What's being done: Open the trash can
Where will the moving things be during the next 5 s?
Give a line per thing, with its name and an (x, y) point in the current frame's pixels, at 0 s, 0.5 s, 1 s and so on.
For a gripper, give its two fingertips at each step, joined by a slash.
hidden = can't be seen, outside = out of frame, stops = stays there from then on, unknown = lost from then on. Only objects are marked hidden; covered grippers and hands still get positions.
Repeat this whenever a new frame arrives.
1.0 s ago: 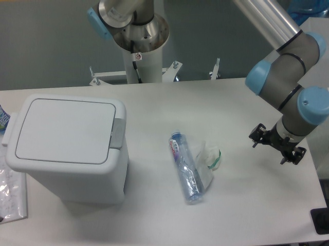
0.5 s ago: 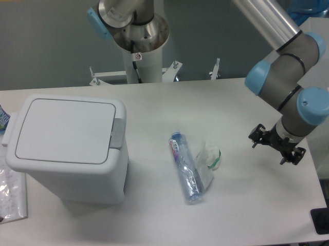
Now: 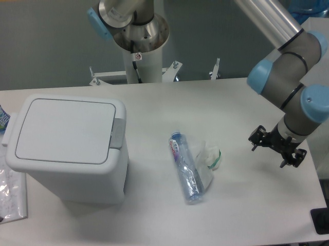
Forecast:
white trash can lid: (65, 131) (65, 131) (65, 131) (65, 131) (65, 131) (65, 131) (65, 131) (65, 128) (20, 107) stops
gripper: (282, 165)/(255, 149) (281, 171)/(251, 157) (270, 175)/(237, 163) (233, 182)/(198, 169) (197, 167)/(160, 150) (169, 147)/(134, 130) (157, 154)/(122, 137) (159, 155)/(125, 139) (158, 155)/(124, 139) (173, 162)/(134, 145) (230, 177)/(196, 163)

